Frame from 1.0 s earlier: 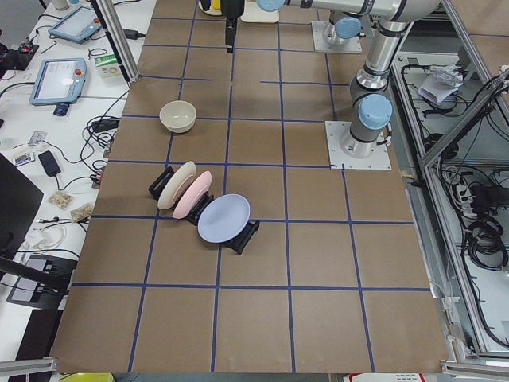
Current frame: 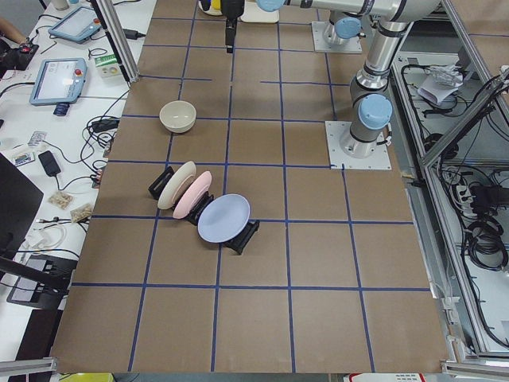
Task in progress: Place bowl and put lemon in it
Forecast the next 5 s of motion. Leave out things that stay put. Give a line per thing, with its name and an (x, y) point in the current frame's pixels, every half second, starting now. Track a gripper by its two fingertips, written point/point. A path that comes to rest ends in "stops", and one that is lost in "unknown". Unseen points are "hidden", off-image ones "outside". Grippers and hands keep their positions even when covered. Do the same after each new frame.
robot's left gripper: (230, 54)/(232, 38) (230, 53)/(232, 38) (230, 53)/(232, 38) (230, 53)/(232, 38) (226, 60)/(228, 45) (212, 84)/(215, 69) (195, 113)/(196, 97) (182, 136)/(183, 119) (181, 140)/(182, 124) (181, 133)/(181, 129) (181, 128)/(181, 128)
robot's right gripper: outside outside outside outside outside outside (219, 3)/outside (217, 5)/outside (218, 6)/(220, 0) outside outside

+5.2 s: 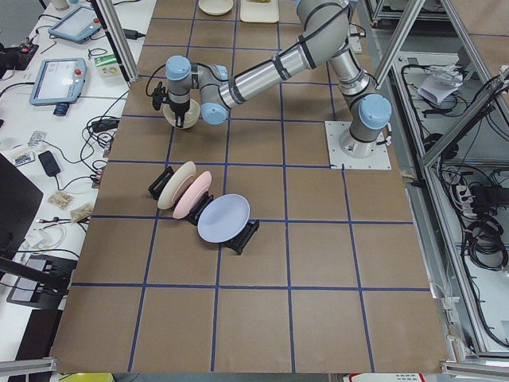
cream bowl: (181, 112) (189, 96) (209, 72) (218, 68) (223, 69) (229, 70) stops
yellow lemon: hidden hidden hidden hidden hidden hidden (225, 40) (226, 46) (228, 56) (230, 65) (230, 70)
robot's left gripper: (181, 126)/(181, 126) (190, 108)/(190, 108) (212, 82)/(212, 82) (230, 81)/(230, 81) (233, 84)/(232, 82) (231, 78)/(228, 64) (237, 59)/(239, 44) (247, 53)/(248, 38) stops
robot's right gripper: outside outside outside outside (222, 6)/outside (221, 23)/(225, 16) (223, 40)/(227, 32) (225, 54)/(229, 46) (229, 67)/(232, 58) (230, 69)/(233, 60) (227, 64)/(231, 52)

